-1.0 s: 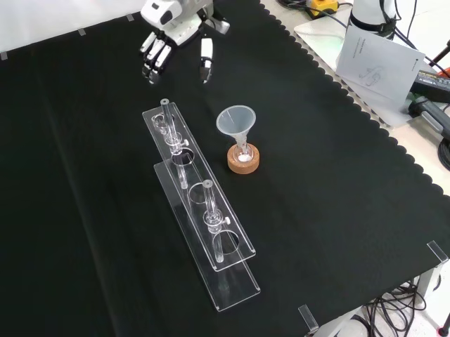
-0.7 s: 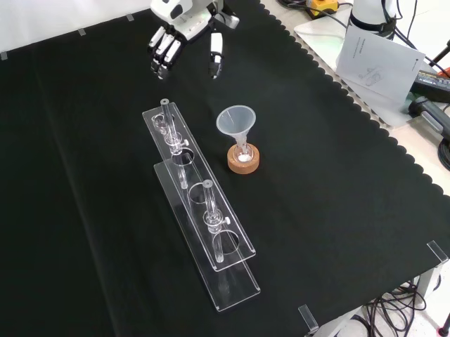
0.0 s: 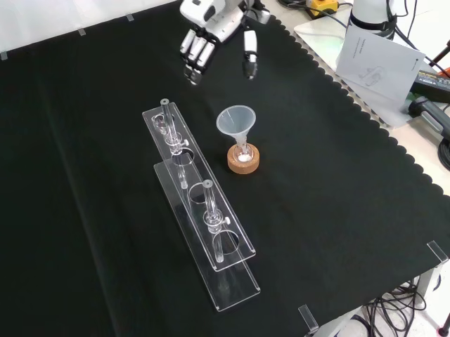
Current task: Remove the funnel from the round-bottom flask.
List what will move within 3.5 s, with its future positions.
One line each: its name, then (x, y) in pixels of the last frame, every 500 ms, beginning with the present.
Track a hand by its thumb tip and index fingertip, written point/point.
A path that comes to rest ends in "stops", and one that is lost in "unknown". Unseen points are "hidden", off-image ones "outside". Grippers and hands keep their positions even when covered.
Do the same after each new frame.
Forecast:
translucent plastic funnel: (237, 125) (237, 125) (237, 125) (237, 125) (237, 125) (239, 124) (242, 118) (243, 114)
white five-fingered robot hand: (250, 77)/(195, 84) (265, 88)/(208, 100) (273, 100)/(214, 115) (271, 119)/(214, 138) (267, 123)/(212, 143) (266, 122)/(217, 140) (268, 119)/(218, 131) (269, 117)/(217, 127)

